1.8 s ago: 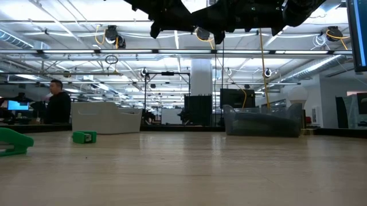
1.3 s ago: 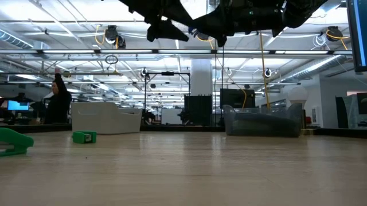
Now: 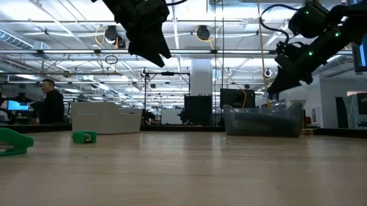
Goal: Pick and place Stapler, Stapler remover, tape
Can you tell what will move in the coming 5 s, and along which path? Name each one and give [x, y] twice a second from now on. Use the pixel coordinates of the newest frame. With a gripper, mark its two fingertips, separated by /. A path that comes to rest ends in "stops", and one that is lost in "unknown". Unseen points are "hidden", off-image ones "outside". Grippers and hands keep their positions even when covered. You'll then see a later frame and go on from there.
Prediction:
robot's left gripper: [163, 65]/[170, 57] [165, 64]/[171, 56] [166, 63]/[173, 55] [166, 63]/[173, 54] [166, 63]/[173, 54] [166, 64]/[174, 54] [130, 79]/[130, 74] [108, 108]/[91, 110] [93, 121]/[69, 126] [89, 134]/[67, 142] [89, 136]/[80, 140]
robot's right gripper: [269, 92]/[271, 93] [279, 105]/[282, 106] [279, 111]/[282, 111] [274, 115]/[277, 114] [273, 113]/[277, 112] [259, 62]/[261, 64] [266, 39]/[266, 41] stops

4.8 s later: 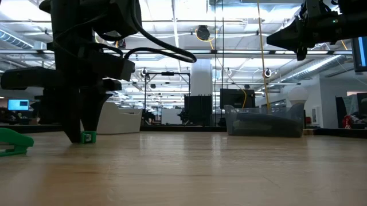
small green stapler: [85, 137] [95, 128] [106, 118] [167, 54] [184, 30] [184, 37] [179, 33] stops
robot's left gripper: [92, 135]/[78, 140] [87, 137]/[81, 140] [107, 121]/[103, 123] [167, 60]/[168, 56] [185, 34]/[186, 28] [185, 40]/[186, 34] [178, 35]/[180, 35] [177, 33]/[179, 35] [178, 33]/[180, 36] [179, 32]/[181, 34] [179, 30]/[181, 32]
robot's right gripper: [266, 41]/[266, 43] [266, 41]/[266, 43] [267, 36]/[266, 39] [257, 19]/[254, 26] [235, 17]/[230, 24] [218, 26]/[212, 32] [207, 14]/[206, 26] [188, 17]/[190, 28] [179, 28]/[182, 38] stops

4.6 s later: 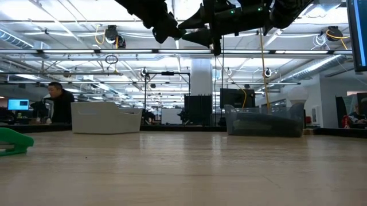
small green stapler: [178, 33] [178, 33] [177, 34] [177, 34] [179, 40] [182, 45] [220, 60] [246, 80] [267, 100] [284, 117] [283, 120]
robot's left gripper: [179, 31]/[181, 34] [179, 30]/[181, 33] [179, 30]/[181, 32] [178, 30]/[181, 33] [176, 30]/[179, 33] [167, 29]/[170, 32] [150, 40]/[154, 43] [153, 56]/[157, 58] [161, 66]/[165, 66] [165, 71]/[168, 70] [165, 71]/[169, 70]
robot's right gripper: [179, 28]/[183, 38] [179, 31]/[181, 37] [179, 32]/[181, 36] [179, 32]/[181, 36] [179, 34]/[181, 38] [182, 41]/[183, 44] [214, 55]/[217, 56] [263, 78]/[266, 78] [281, 101]/[284, 101] [283, 113]/[287, 112] [281, 112]/[287, 112]

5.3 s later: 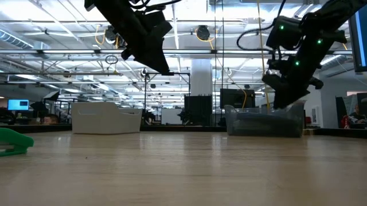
large green stapler: [9, 142] [9, 142] [9, 142] [9, 142] [9, 142] [9, 142] [9, 142] [9, 142] [10, 142] [11, 142] [17, 142]
robot's left gripper: [165, 71]/[168, 70] [141, 83]/[141, 84] [102, 66]/[102, 59] [74, 66]/[80, 60] [57, 94]/[66, 86] [32, 112]/[50, 99] [3, 138]/[18, 131] outside/[7, 130] outside/[4, 131] outside/[3, 131] [19, 134]/[23, 132]
robot's right gripper: [276, 109]/[282, 108] [259, 66]/[262, 69] [263, 53]/[266, 57] [263, 53]/[266, 57] [262, 52]/[264, 56] [261, 50]/[264, 54] [259, 46]/[261, 51] stops

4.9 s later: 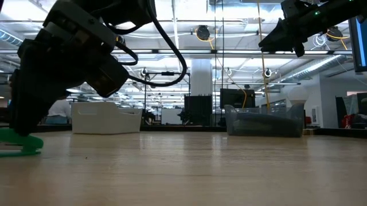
robot's left gripper: [16, 134]/[21, 131] [21, 135]/[25, 133] [17, 134]/[27, 126] [10, 137]/[15, 132] [14, 138]/[16, 134] [11, 139]/[12, 135] [15, 142]/[16, 138] [1, 149]/[4, 145] outside outside outside
robot's right gripper: [259, 46]/[261, 51] [259, 46]/[261, 51] [259, 46]/[262, 51] [259, 46]/[262, 51] [259, 46]/[261, 51] [259, 46]/[261, 51] [259, 46]/[261, 50] [257, 39]/[259, 44] stops

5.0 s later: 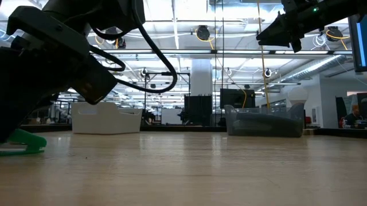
large green stapler: [20, 142] [20, 142] [22, 141] [25, 140] [99, 97] [173, 55] [191, 43] [192, 41] [192, 43] [192, 45] [192, 48]
robot's left gripper: outside outside [2, 147]/[4, 145] [9, 146]/[12, 144] [119, 83]/[124, 78] [185, 55]/[189, 48] [193, 47]/[197, 40] [194, 45]/[197, 39] [194, 47]/[197, 40] stops
robot's right gripper: [257, 39]/[259, 44] [257, 39]/[259, 44] [257, 39]/[259, 44] [256, 37]/[257, 42] [255, 25]/[251, 33] [233, 32]/[228, 41] [204, 29]/[199, 43] [191, 29]/[185, 47] [191, 34]/[187, 46] [191, 37]/[189, 43] [190, 38]/[189, 43]

